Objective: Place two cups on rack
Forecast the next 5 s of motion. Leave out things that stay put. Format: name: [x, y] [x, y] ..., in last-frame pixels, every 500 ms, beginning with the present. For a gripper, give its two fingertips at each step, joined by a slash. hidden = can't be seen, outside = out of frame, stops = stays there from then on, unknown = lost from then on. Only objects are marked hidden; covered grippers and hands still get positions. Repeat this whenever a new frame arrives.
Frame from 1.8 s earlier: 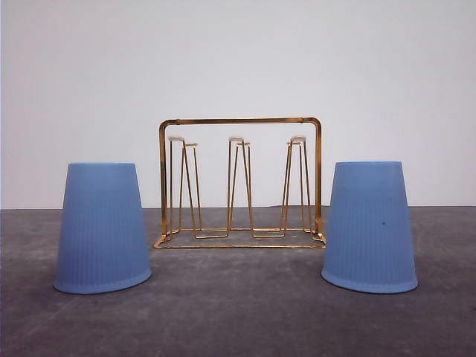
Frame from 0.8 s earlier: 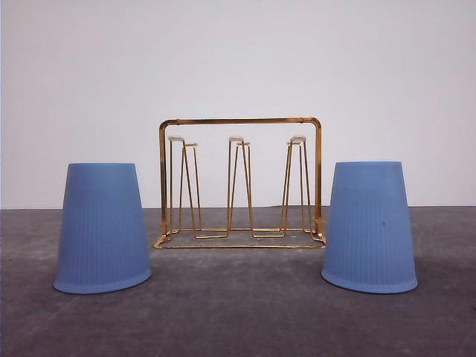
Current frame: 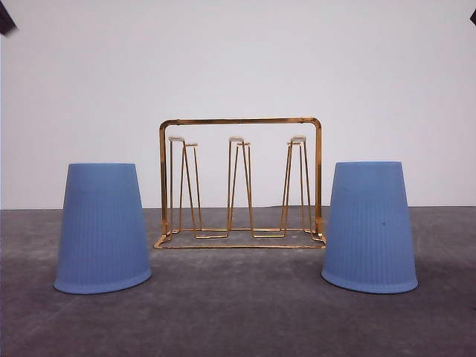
blue ribbed cup: [103, 229] [103, 229] [110, 223] [115, 227] [116, 231] [116, 231] [116, 222] [125, 136] [142, 85] [161, 129] [172, 170]
robot's left gripper: [9, 80]/[41, 55] [98, 176]/[141, 162] [101, 204]/[131, 199] [119, 89]/[150, 79] [90, 176]/[136, 163] [107, 216]/[153, 207] [104, 208]/[134, 202] [130, 89]/[158, 82] [138, 70]/[163, 65] [157, 139]/[182, 137] [157, 170]/[194, 168]

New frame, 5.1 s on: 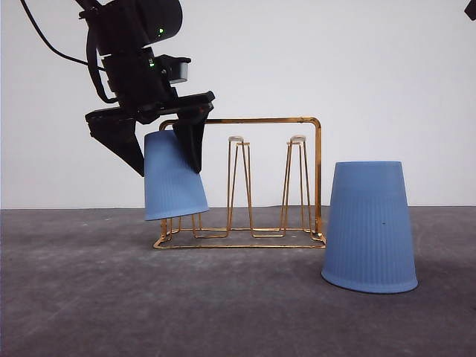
blue ribbed cup: [370, 228] [370, 228] [370, 228] [370, 217] [372, 165] [347, 103] [305, 108] [299, 166] [298, 176] stops
robot's left gripper: [156, 170]/[194, 167] [144, 110]/[166, 100] [90, 119]/[115, 105] [41, 142]/[72, 124] stops
robot's right gripper: [459, 10]/outside [458, 8]/outside [404, 82]/[440, 105] [339, 173]/[377, 186] [342, 211]/[363, 217] [320, 71]/[341, 80] [283, 105]/[302, 110] [271, 172]/[304, 177] [292, 108]/[332, 120] [308, 77]/[345, 94] [346, 114]/[387, 140]

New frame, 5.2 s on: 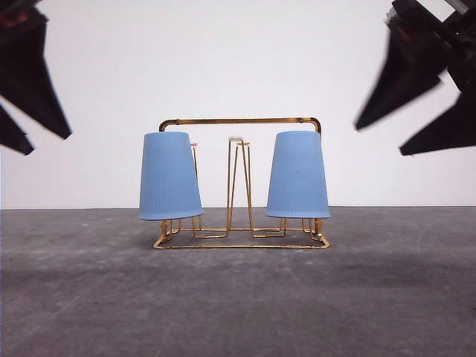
robot's left gripper: [52, 134]/[55, 132] [54, 133]/[54, 133] [45, 111]/[45, 111] outside outside stops
robot's right gripper: [366, 131]/[371, 134] [364, 122]/[365, 123] [363, 120]/[364, 120] [363, 120]/[364, 120] [363, 120]/[364, 120] [363, 120]/[364, 120] [417, 105]/[418, 106] outside outside stops

